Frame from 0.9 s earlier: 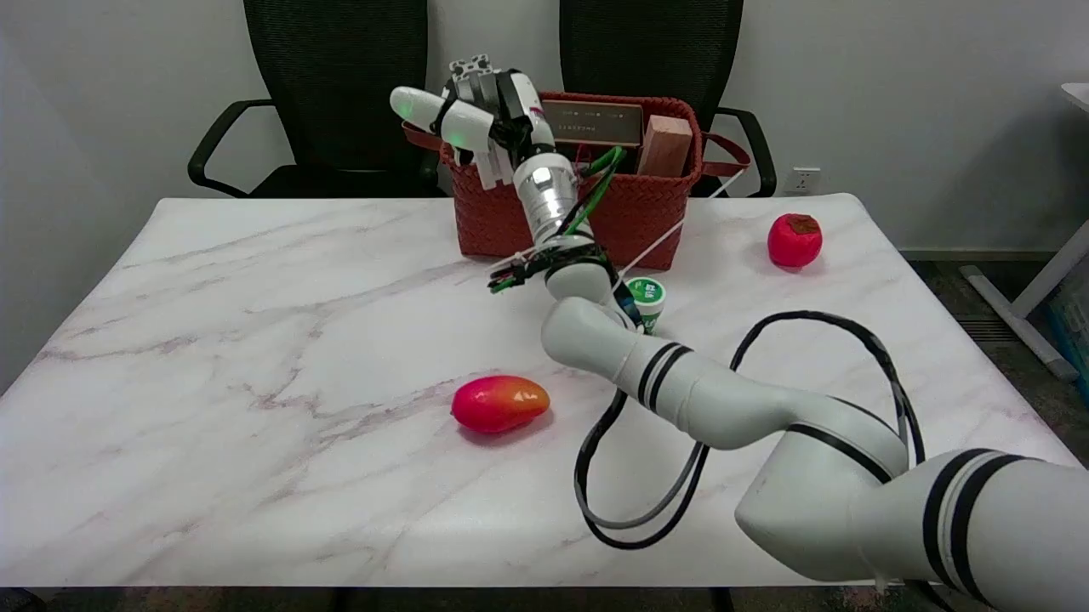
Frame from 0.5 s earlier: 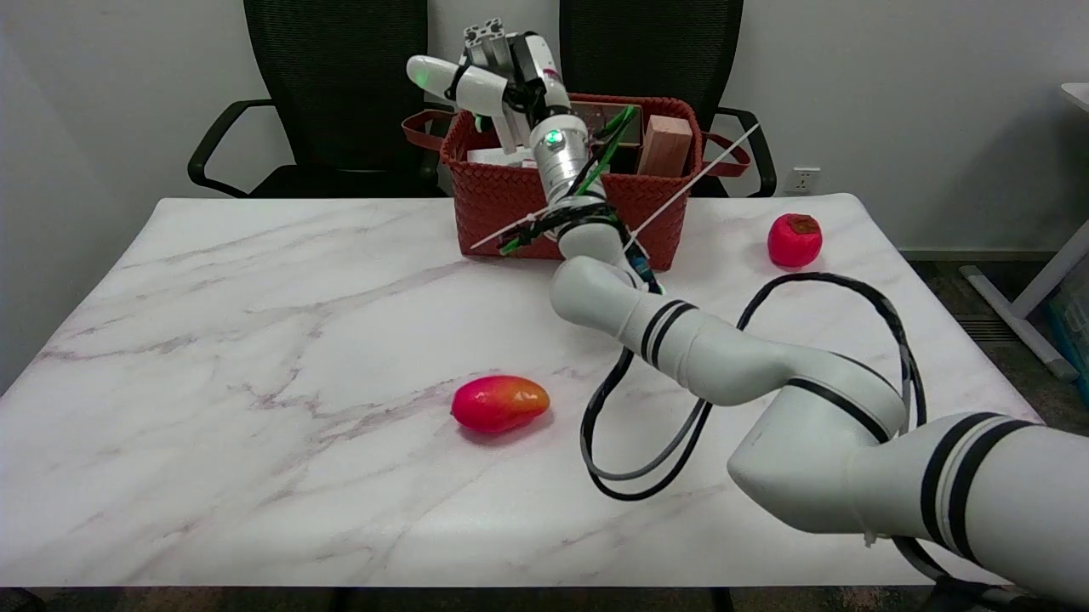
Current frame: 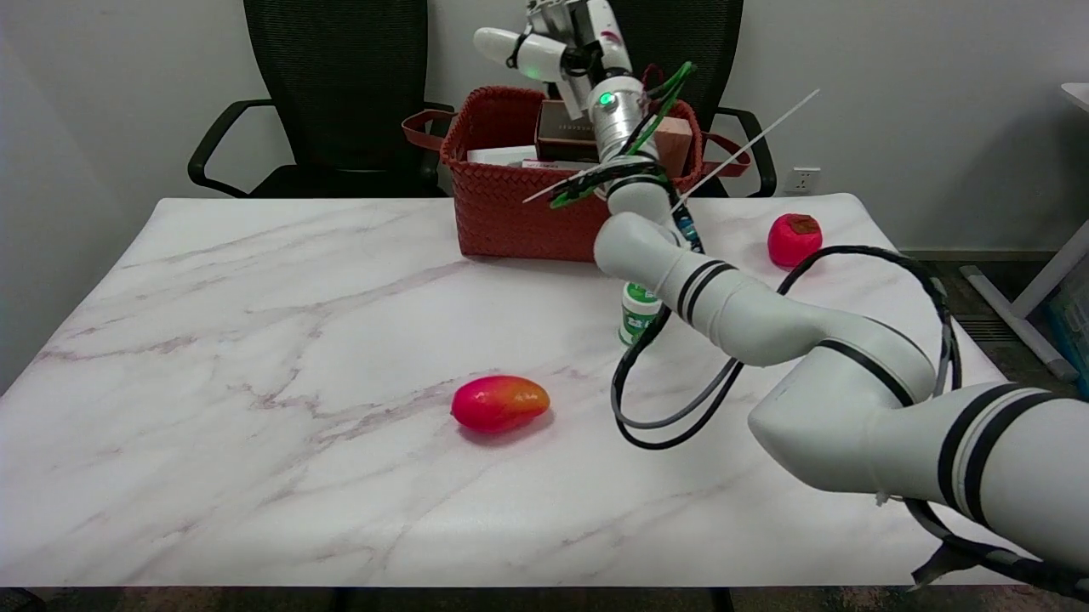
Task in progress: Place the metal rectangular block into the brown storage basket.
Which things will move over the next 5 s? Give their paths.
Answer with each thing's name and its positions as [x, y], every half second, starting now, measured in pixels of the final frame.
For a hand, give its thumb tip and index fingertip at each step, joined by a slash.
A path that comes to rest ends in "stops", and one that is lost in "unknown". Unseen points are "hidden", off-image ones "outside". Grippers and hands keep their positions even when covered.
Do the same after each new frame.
metal rectangular block: [561, 54] [640, 44] [694, 70] [711, 84] [698, 89] [680, 101] [674, 114] [648, 152] [628, 173] [616, 178] [611, 180]
dark brown box: [589, 146] [589, 146] [589, 146] [589, 146] [588, 146] [587, 146] [584, 146] [578, 146] [570, 146] [562, 146] [558, 146]
white five-fingered robot hand: [483, 37]/[534, 15] [568, 20]/[623, 3] [628, 34]/[677, 26] [649, 40]/[698, 41] [640, 40]/[691, 47] [625, 51]/[673, 60] [622, 65]/[669, 75] [624, 62]/[676, 67] [637, 53]/[705, 43] [658, 43]/[748, 12] [695, 68]/[803, 5]

